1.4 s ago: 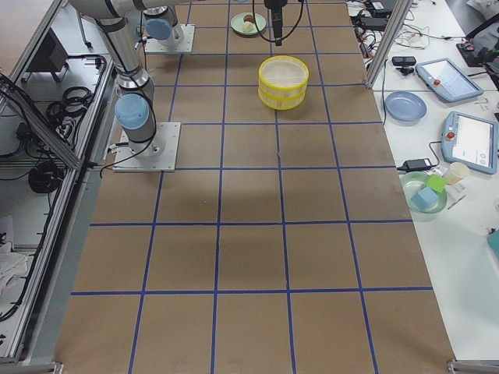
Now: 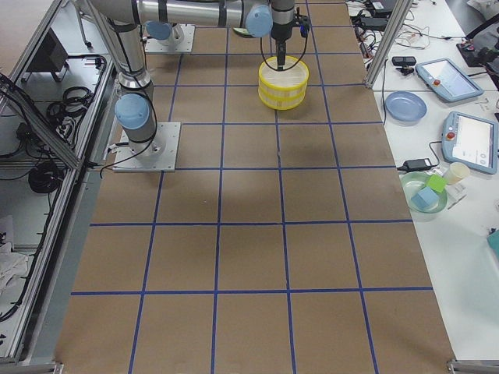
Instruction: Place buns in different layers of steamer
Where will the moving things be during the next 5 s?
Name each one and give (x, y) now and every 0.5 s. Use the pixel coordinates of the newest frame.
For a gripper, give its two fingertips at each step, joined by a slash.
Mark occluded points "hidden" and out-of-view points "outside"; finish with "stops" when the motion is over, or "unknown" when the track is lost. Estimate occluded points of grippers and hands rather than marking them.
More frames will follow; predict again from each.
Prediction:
yellow steamer layer: (283, 76) (283, 76) (283, 76) (282, 76) (282, 88) (282, 102) (282, 115) (280, 118) stops
white bun: hidden hidden hidden hidden hidden hidden (248, 27) (248, 27) (248, 27) (253, 25) (260, 22)
robot's left gripper: outside outside outside outside outside (248, 3)/(254, 11) (244, 12)/(252, 21) (243, 20)/(250, 28) (242, 21)/(247, 28) (242, 23)/(246, 28) (250, 21)/(251, 22)
robot's right gripper: (279, 56)/(280, 70) (281, 80)/(282, 92) (281, 90)/(281, 94) (283, 85)/(283, 87) (288, 101)/(288, 103) (288, 125)/(288, 126) (286, 131)/(287, 133) (283, 135)/(283, 136) stops

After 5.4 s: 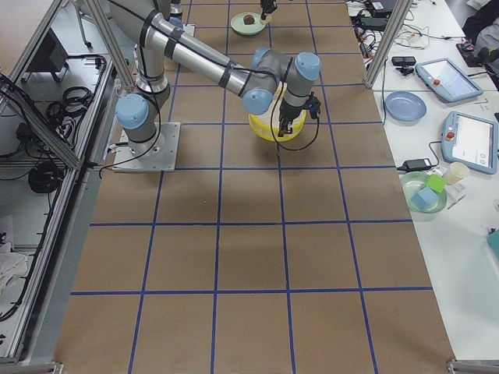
yellow steamer layer: (277, 119) (277, 119) (277, 119) (277, 117) (277, 104) (277, 91) (278, 79) (281, 77) stops
robot's left gripper: (261, 19)/(261, 20) (279, 29)/(279, 30) (281, 52)/(282, 52) (280, 70)/(281, 70) (277, 68)/(287, 70) (280, 52)/(292, 54) (275, 15)/(281, 22) outside/(262, 1) (245, 0)/(248, 8) (244, 11)/(246, 19) (245, 17)/(247, 23)
robot's right gripper: (280, 134)/(281, 136) (280, 134)/(281, 136) (280, 134)/(281, 136) (281, 134)/(281, 136) (281, 133)/(281, 135) (281, 117)/(281, 118) (277, 94)/(277, 95) (279, 88)/(279, 89) (282, 89)/(282, 90) stops

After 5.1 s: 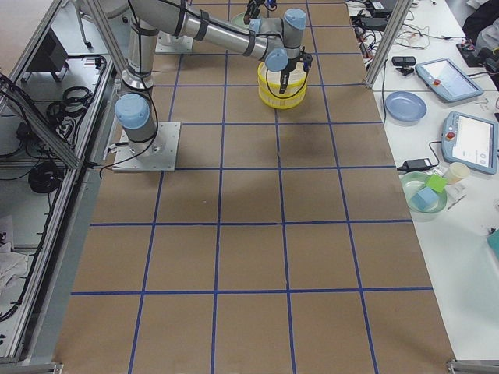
brown bun: (249, 19) (253, 16) (257, 14) hidden hidden hidden (273, 1) stops
robot's left gripper: (245, 17)/(248, 24) (248, 21)/(249, 23) (258, 11)/(259, 12) (268, 1)/(269, 2) (271, 1)/(271, 2) stops

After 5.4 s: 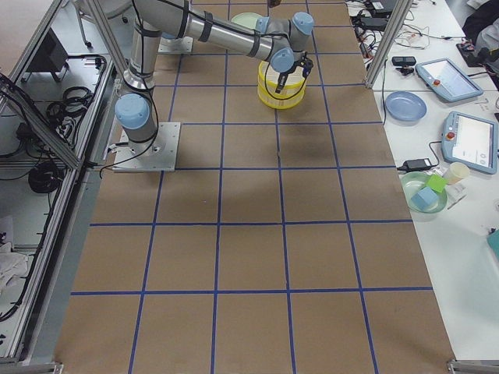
brown bun: (274, 2) hidden hidden hidden hidden (282, 55) (282, 63) (281, 76) (285, 81) stops
robot's left gripper: (272, 5)/(272, 6) (272, 5)/(272, 6) (274, 4)/(274, 5) (285, 14)/(285, 15) (282, 33)/(282, 34) (281, 53)/(282, 53) (280, 56)/(282, 59) (281, 50)/(284, 55) (283, 44)/(286, 50) (283, 19)/(287, 27) outside/(276, 2)
robot's right gripper: (278, 91)/(277, 92) (282, 87)/(280, 91) (279, 52)/(275, 67) (267, 33)/(265, 48) stops

